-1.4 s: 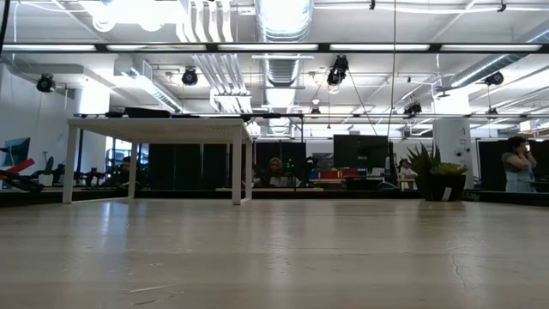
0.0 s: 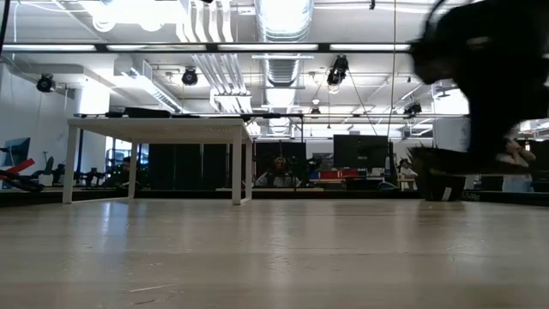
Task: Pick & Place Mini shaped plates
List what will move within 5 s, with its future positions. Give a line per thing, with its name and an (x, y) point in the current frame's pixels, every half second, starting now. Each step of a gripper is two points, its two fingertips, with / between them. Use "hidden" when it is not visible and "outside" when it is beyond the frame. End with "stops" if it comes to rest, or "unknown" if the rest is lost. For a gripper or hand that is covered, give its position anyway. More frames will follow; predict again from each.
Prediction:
small dark shaped plate: (468, 161) (351, 158) (320, 182) (317, 200) (317, 209) (315, 209) (313, 209) (311, 209) (311, 209) (311, 209) (306, 206)
robot's left gripper: outside outside (209, 0)/(209, 0) (208, 0)/(208, 0) (208, 0)/(208, 0) (217, 35)/(217, 35) (232, 69)/(231, 68) (273, 149)/(272, 150) (298, 188)/(297, 190) (298, 200)/(298, 201) (297, 214)/(297, 215)
robot's right gripper: (484, 166)/(484, 166) (356, 158)/(356, 158) (328, 181)/(328, 181) (325, 200)/(325, 200) (321, 195)/(324, 195) (322, 84)/(323, 89) (361, 22)/(359, 30) (368, 8)/(366, 16) (374, 14)/(372, 22) stops

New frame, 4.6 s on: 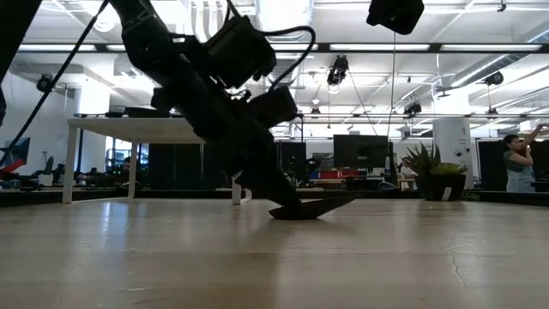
small dark shaped plate: (311, 209) (305, 206) (283, 166) (253, 101) (236, 90) (230, 109) (230, 114) stops
robot's left gripper: (298, 205)/(298, 206) (297, 214)/(297, 214) (284, 141)/(284, 141) (242, 74)/(242, 74) (223, 92)/(223, 92) (219, 108)/(219, 108) (217, 109)/(218, 109) (220, 79)/(220, 79) (198, 9)/(198, 9) outside outside
robot's right gripper: (374, 16)/(372, 22) (375, 16)/(373, 23) (376, 18)/(374, 24) (377, 18)/(375, 24) (376, 18)/(375, 24) (376, 18)/(375, 24) (376, 18)/(375, 24) (365, 7)/(365, 8) outside outside outside

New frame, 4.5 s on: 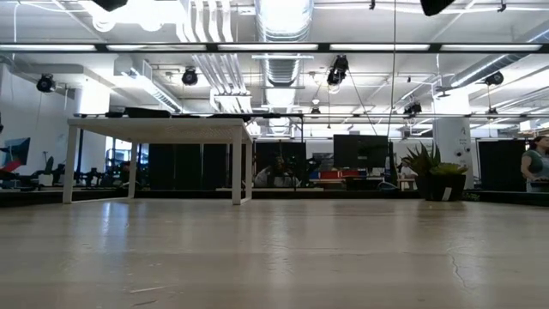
robot's left gripper: outside outside outside outside outside (128, 52)/(128, 52) (132, 77)/(132, 77) stops
robot's right gripper: outside outside outside outside outside (471, 26)/(471, 27) (469, 40)/(468, 40) (469, 51)/(469, 51) stops

